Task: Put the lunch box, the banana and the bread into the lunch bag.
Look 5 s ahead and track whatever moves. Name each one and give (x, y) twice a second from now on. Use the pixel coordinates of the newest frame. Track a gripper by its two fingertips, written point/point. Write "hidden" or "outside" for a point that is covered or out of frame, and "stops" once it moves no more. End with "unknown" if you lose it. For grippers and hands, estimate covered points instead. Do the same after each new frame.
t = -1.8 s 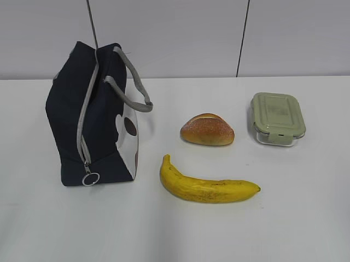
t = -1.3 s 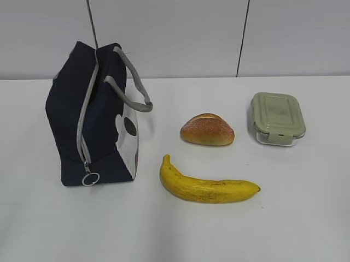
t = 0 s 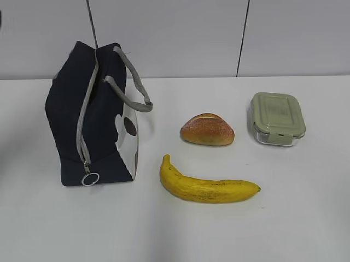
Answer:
robot's left gripper: outside (29, 56)/(54, 48) (54, 69)/(74, 62) (66, 74)/(78, 69) (72, 72)/(72, 72) stops

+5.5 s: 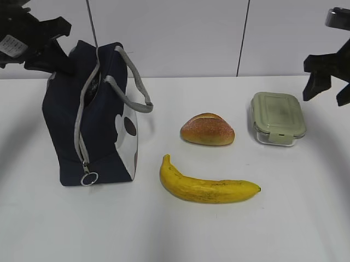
green-lidded lunch box: (278, 118) (278, 118) (278, 118) (278, 118) (278, 118) (278, 118) (274, 118) (274, 115) (275, 113) (273, 104) (243, 66)
robot's left gripper: (74, 73)/(74, 72) (74, 74)/(74, 74) (74, 74)/(75, 74) (75, 74)/(75, 74) (75, 74)/(75, 74) (75, 74)/(75, 74) (75, 73)/(75, 73) (75, 73)/(75, 73) (75, 73)/(75, 73) (75, 73)/(75, 73) (84, 65)/(84, 65)
robot's right gripper: (305, 99)/(334, 102) (299, 102)/(321, 108) (302, 114)/(317, 123) (293, 108)/(305, 119) (288, 110)/(300, 121) (281, 110)/(293, 121) (281, 110)/(290, 119) (282, 108)/(291, 117) (284, 106)/(293, 114) (281, 94)/(290, 102) (254, 58)/(263, 69)

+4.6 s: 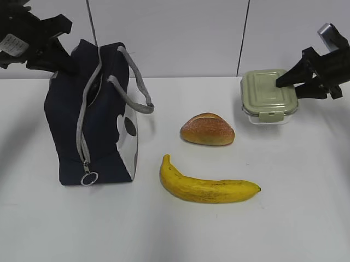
navy lunch bag: (94, 115) (99, 110) (101, 110) (101, 110) (103, 111) (106, 110) (104, 111) (103, 112) stops
green-lidded lunch box: (269, 97) (233, 54) (170, 33) (141, 39) (154, 77) (136, 85) (117, 109) (111, 119) (108, 123) (105, 128) (105, 128)
robot's left gripper: (77, 71)/(77, 71) (84, 64)/(84, 64) (87, 64)/(87, 64) (87, 64)/(87, 64) (88, 65)/(88, 65) (91, 63)/(91, 63) (90, 63)/(90, 63) (85, 67)/(85, 67) stops
robot's right gripper: (276, 86)/(286, 95) (243, 42)/(253, 55) (182, 14)/(192, 31) (155, 17)/(166, 35) (163, 60)/(176, 72) (141, 67)/(158, 71) (108, 94)/(126, 98) (102, 110)/(119, 116) (92, 102)/(119, 108) (136, 60)/(160, 56) (183, 53)/(206, 46)

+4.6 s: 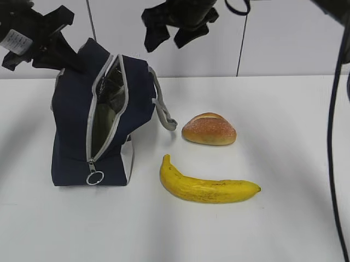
yellow banana: (207, 186) (207, 186) (207, 186) (207, 186) (207, 186) (207, 186) (207, 185) (208, 184) (216, 185) (222, 149) (174, 113)
robot's right gripper: (150, 49)/(175, 45) (193, 70)/(214, 59) (222, 152)/(239, 137) (213, 173)/(230, 158) (203, 179)/(212, 153) (197, 194)/(203, 167) (193, 199)/(198, 172) (192, 201)/(196, 179) (197, 203)/(199, 188) (217, 165)/(219, 149) (149, 108)/(159, 98)

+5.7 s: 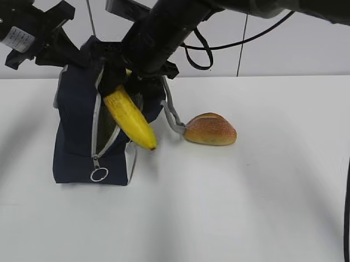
yellow banana: (129, 110) (126, 98) (115, 111) (107, 115) stops
brown bread roll: (209, 129) (209, 129) (209, 129) (209, 129) (209, 129) (209, 129) (209, 129) (209, 129) (209, 129) (207, 130) (198, 102)
robot's right gripper: (106, 92)/(123, 94) (114, 77)/(129, 87) (96, 82)/(113, 96) (101, 75)/(127, 87) (133, 48)/(159, 51) (174, 65)/(199, 62) (219, 103)/(237, 92) (227, 114)/(240, 97) (214, 131)/(223, 110) (205, 143)/(212, 126) (220, 136)/(225, 122)

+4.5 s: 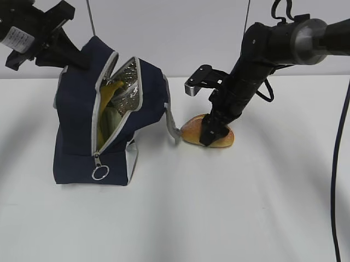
navy lunch bag: (106, 112) (107, 112) (107, 111) (108, 111) (109, 111) (108, 111) (108, 111) (108, 111) (108, 111) (108, 111) (119, 103)
yellow banana: (107, 116) (107, 116) (108, 116) (108, 116) (108, 116) hidden hidden (109, 117) (109, 117) (108, 117) (120, 111)
brown bread roll: (207, 131) (199, 103) (190, 75) (142, 73) (133, 93) (119, 110) (123, 110) (124, 109) (124, 109) (124, 109) (133, 103)
robot's right gripper: (205, 143)/(213, 126) (219, 137)/(224, 124) (210, 79)/(222, 69) (140, 75)/(156, 73) (128, 96)/(144, 95) (95, 106)/(121, 101) (118, 87)/(141, 80) (165, 63)/(188, 65) (170, 80)/(187, 84) (160, 100)/(175, 105) (159, 98)/(160, 98)

